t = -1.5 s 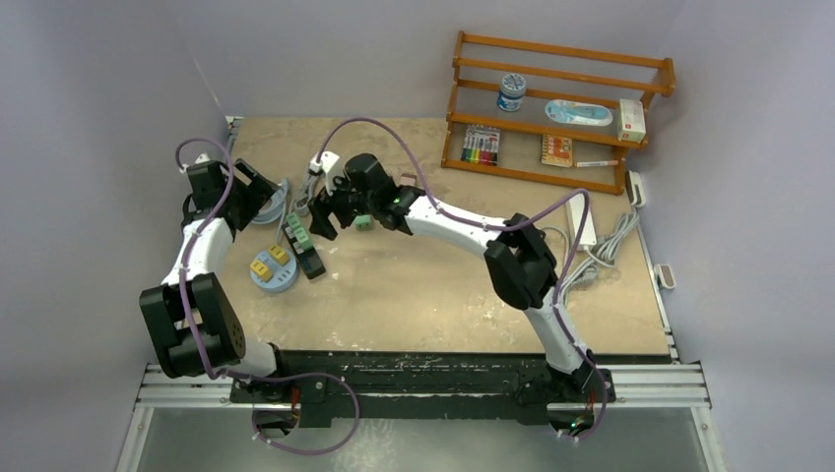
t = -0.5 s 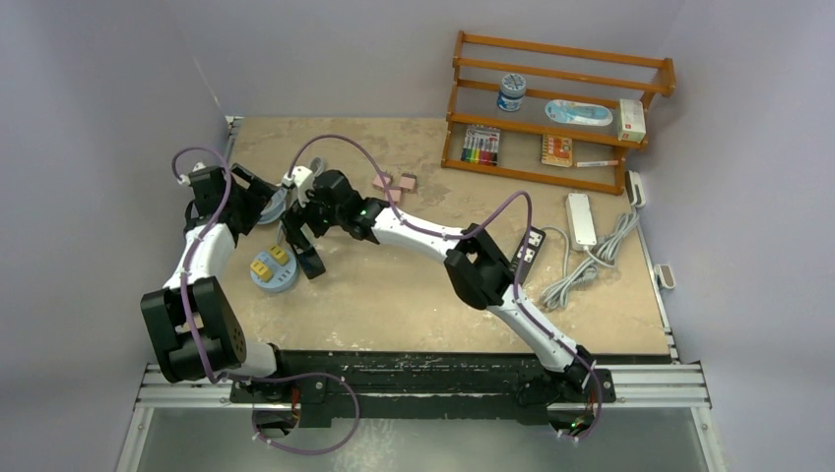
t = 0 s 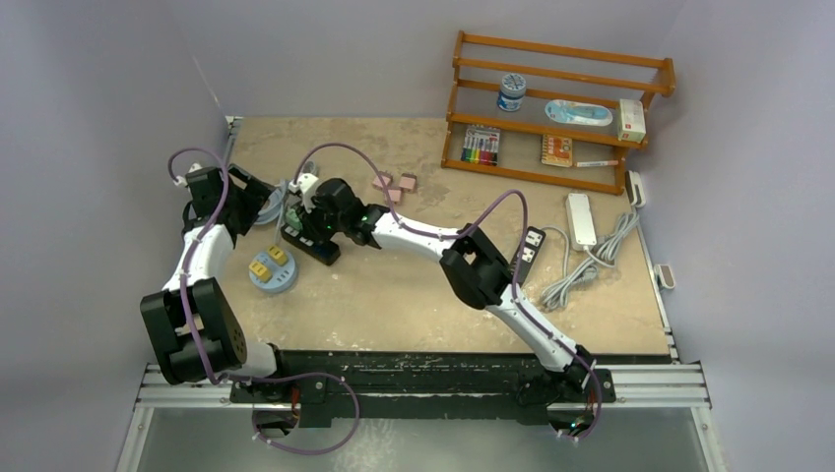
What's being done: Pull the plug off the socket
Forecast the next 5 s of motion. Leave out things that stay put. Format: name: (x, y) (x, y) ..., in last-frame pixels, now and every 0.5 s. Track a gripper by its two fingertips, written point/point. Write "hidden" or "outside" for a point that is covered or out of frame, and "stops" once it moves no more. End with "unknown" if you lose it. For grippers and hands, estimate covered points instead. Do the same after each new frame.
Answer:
black power strip: (311, 244) (320, 236) (330, 227) (337, 220) (342, 210) (343, 212) (334, 219) (325, 225) (319, 228) (317, 226) (309, 220)
green plug: (305, 228) (319, 219) (333, 210) (344, 201) (350, 189) (351, 189) (349, 186) (346, 182) (356, 183) (366, 192) (376, 197)
green plug: (294, 219) (307, 211) (320, 203) (331, 194) (335, 180) (335, 180) (327, 188) (319, 196) (315, 198) (313, 195) (306, 188)
robot's left gripper: (257, 213)/(273, 188) (269, 216)/(285, 193) (294, 213)/(311, 192) (312, 209)/(327, 188) (317, 216)/(327, 195) (323, 210)/(331, 194) (325, 208)/(330, 200) (307, 218)/(313, 210) (303, 219)/(309, 211) (300, 215)/(307, 207) (294, 202)/(301, 194)
robot's right gripper: (305, 234)/(309, 228) (317, 230)/(323, 224) (334, 202)/(340, 198) (337, 208)/(343, 204) (339, 195)/(345, 192) (336, 199)/(342, 196) (336, 204)/(343, 201) (328, 188)/(332, 182) (347, 193)/(350, 187) (356, 200)/(360, 196) (368, 201)/(373, 198)

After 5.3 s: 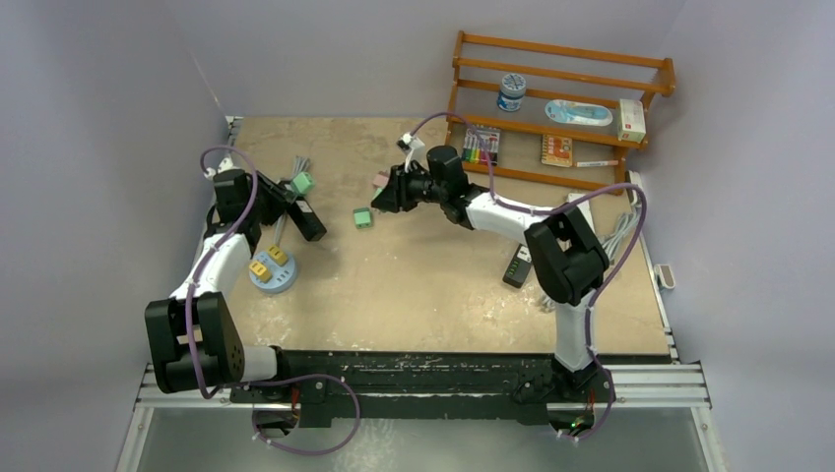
black power strip: (303, 215) (303, 215) (303, 215) (308, 215) (317, 216) (327, 216) (325, 216) (316, 210) (314, 191) (312, 167) (320, 149)
green plug: (382, 198) (382, 206) (391, 230) stops
green plug: (301, 183) (303, 183) (303, 183) (308, 181) (317, 180) (327, 179) (337, 172) (364, 159) (432, 195) (427, 232) (423, 239)
robot's left gripper: (287, 202)/(294, 194) (287, 200)/(294, 193) (288, 201)/(295, 193) (292, 199)/(299, 192) (310, 194)/(318, 189) (316, 196)/(323, 191) (313, 203)/(321, 198) (300, 200)/(308, 194) (300, 175)/(308, 169) (297, 154)/(304, 147) (304, 140)/(311, 133)
robot's right gripper: (372, 204)/(378, 201) (372, 208)/(377, 207) (375, 228)/(387, 225) (372, 212)/(393, 205) (341, 165)/(359, 153) (326, 187)/(330, 184) (326, 191)/(331, 188) (349, 154)/(354, 150) (427, 201)/(432, 200) (422, 236)/(427, 236) (416, 238)/(424, 237)

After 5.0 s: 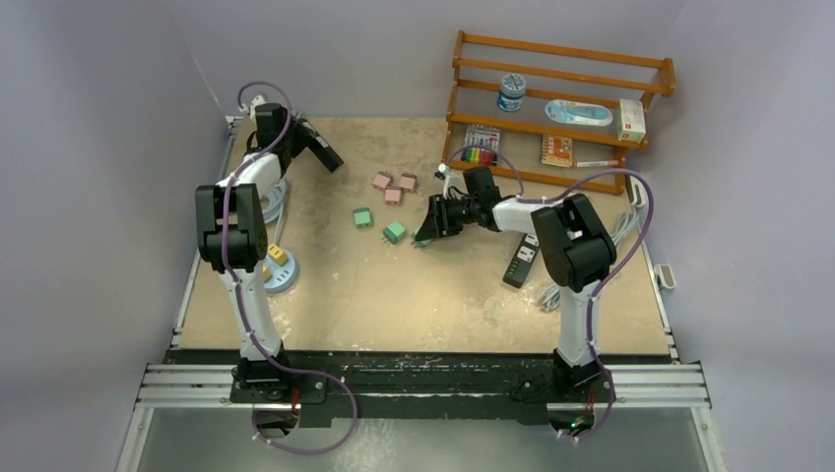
black power strip: (320, 149) (327, 168) stops
round blue socket: (274, 271) (274, 271) (274, 271) (274, 271) (274, 271) (273, 271) (273, 270) (283, 265) (308, 248) (323, 217) (320, 222)
yellow plug: (278, 254) (278, 254) (278, 254) (278, 254) (278, 254) (277, 253) (276, 252) (285, 246) (311, 225) (330, 194) (326, 197)
yellow plug: (261, 270) (261, 270) (261, 270) (261, 270) (261, 270) (261, 270) (260, 269) (271, 263) (300, 243) (316, 208) (313, 213)
coiled grey-blue cable: (264, 205) (264, 205) (264, 205) (264, 205) (264, 205) (264, 205) (264, 205) (264, 205) (273, 204) (296, 201) (296, 201)
robot's left gripper: (305, 140)/(312, 132) (281, 161)/(303, 146) (229, 112)/(267, 100) (259, 123)/(292, 130) (193, 167)/(225, 141) (198, 193)/(226, 164) (208, 201)/(235, 174) (208, 201)/(236, 174) (245, 220)/(270, 197) (279, 249)/(298, 224) (282, 228)/(291, 201)
robot's right gripper: (416, 238)/(424, 237) (417, 226)/(441, 220) (420, 181)/(449, 171) (344, 225)/(365, 200) (285, 259)/(298, 229) (281, 265)/(296, 239) (271, 259)/(281, 240) (272, 251)/(274, 246) (319, 215)/(324, 210) (320, 200)/(325, 196) (317, 205)/(322, 200)

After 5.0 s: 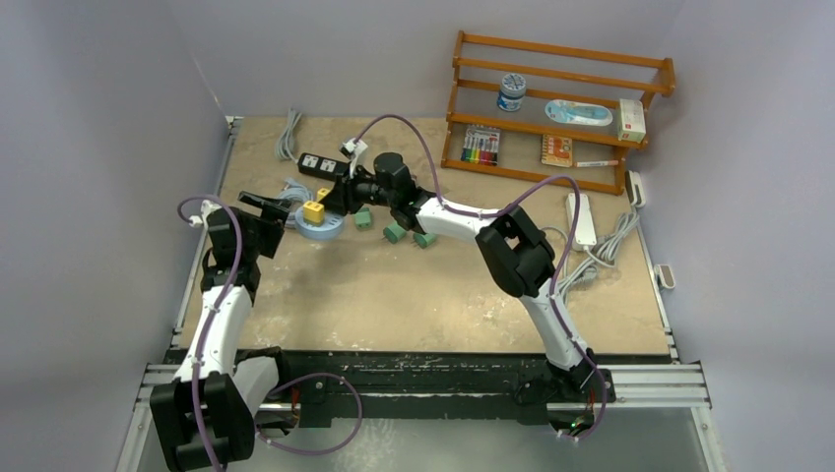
green plug: (363, 218) (363, 218) (363, 218) (363, 218) (363, 218) (363, 218) hidden hidden (447, 211) stops
round blue socket: (320, 222) (318, 225) (317, 228) (316, 235) (319, 235) (333, 230) (361, 221) (426, 198) (455, 185) (418, 183) (353, 195)
yellow plug: (326, 197) (322, 200) (321, 205) (320, 211) (325, 211) (340, 206) (369, 201) (439, 183) (470, 169) (431, 165) (363, 171)
yellow plug: (313, 213) (311, 215) (311, 219) (311, 226) (315, 224) (328, 218) (359, 208) (432, 184) (463, 170) (421, 168) (349, 179)
coiled grey-blue cable: (296, 201) (294, 203) (292, 205) (289, 208) (290, 210) (300, 213) (318, 215) (385, 206) (416, 195) (406, 195) (375, 204)
pink plug: hidden hidden hidden (407, 183) (407, 183) hidden hidden (415, 173) (426, 162) (427, 160) hidden
robot's left gripper: (281, 229)/(291, 201) (290, 229)/(296, 205) (294, 219)/(296, 211) (290, 230)/(293, 221) (291, 229)/(295, 220) (281, 229)/(282, 228) (277, 232)/(278, 230) (270, 225)/(271, 224) (273, 225)/(273, 224) (280, 218)/(281, 216) (288, 208)/(297, 194)
robot's right gripper: (317, 204)/(322, 200) (313, 205)/(317, 201) (313, 210)/(316, 206) (313, 221)/(316, 216) (316, 219)/(320, 214) (328, 210)/(332, 205) (356, 206)/(360, 203) (439, 182)/(445, 183) (471, 182)/(475, 185) (429, 161)/(434, 161) (349, 179)/(354, 177)

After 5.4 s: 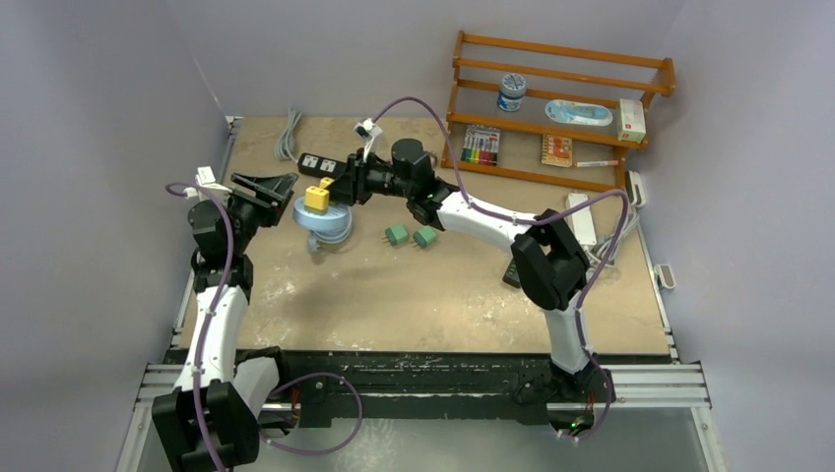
round blue socket: (322, 214) (316, 205) (313, 208) (311, 215) (304, 223) (281, 232) (274, 238) (279, 242) (284, 246) (291, 249) (298, 252)
yellow plug: (329, 186) (322, 176) (316, 178) (313, 183) (304, 183) (281, 174) (323, 160) (409, 175) (475, 194) (476, 202) (477, 185)
yellow plug: (317, 198) (311, 189) (305, 192) (303, 200) (297, 209) (281, 217) (276, 224) (283, 229) (291, 234) (298, 238) (304, 240)
coiled grey-blue cable: (329, 227) (325, 227) (323, 227) (322, 227) (314, 230) (291, 236) (275, 245) stops
robot's left gripper: (290, 189)/(294, 175) (278, 198)/(287, 176) (294, 209)/(298, 184) (306, 216)/(304, 193) (299, 211)/(298, 201) (265, 223)/(268, 213) (252, 231)/(256, 221) (257, 231)/(262, 222) (269, 234)/(275, 226) (280, 237)/(286, 229) (287, 239)/(293, 231)
robot's right gripper: (321, 192)/(326, 189) (313, 185)/(317, 181) (309, 186)/(313, 181) (306, 189)/(309, 184) (301, 198)/(305, 192) (275, 182)/(278, 175) (304, 169)/(308, 163) (379, 208)/(384, 205) (472, 196)/(477, 198) (468, 199)/(473, 202) (471, 178)/(476, 182)

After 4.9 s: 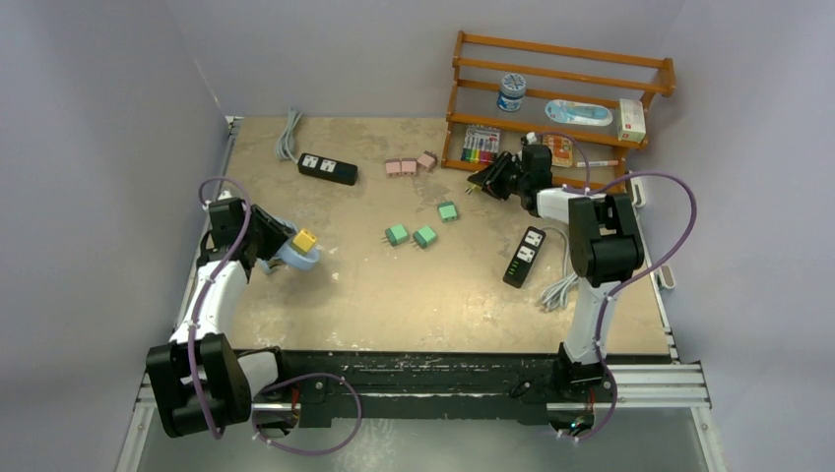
green plug: (447, 211) (447, 211) (447, 211) (449, 214) (451, 220) (455, 234) (454, 236) (454, 236) hidden hidden hidden
round blue socket: (298, 252) (299, 252) (299, 253) (299, 254) (300, 255) (303, 255) (320, 253) stops
yellow plug: (476, 184) (483, 193) (490, 193) (495, 194) (495, 193) (496, 193) hidden (496, 193) stops
yellow plug: (304, 240) (307, 241) (305, 242) (306, 243) (306, 244) (311, 245) (328, 243) stops
coiled grey-blue cable: (278, 248) (278, 248) (278, 248) (278, 247) (280, 245) (283, 243) (299, 238) stops
robot's left gripper: (286, 239)/(293, 231) (288, 238)/(295, 231) (288, 239)/(295, 232) (288, 240)/(295, 233) (288, 242)/(295, 234) (289, 243)/(296, 236) (310, 234)/(318, 228) stops
robot's right gripper: (471, 180)/(475, 184) (477, 187)/(482, 193) (485, 177)/(499, 191) (441, 174)/(464, 178) (444, 202)/(459, 202) (443, 223)/(458, 223) (422, 196)/(440, 193) (366, 204)/(377, 194) (341, 246)/(346, 227) (331, 260)/(335, 243) (333, 255)/(334, 249)

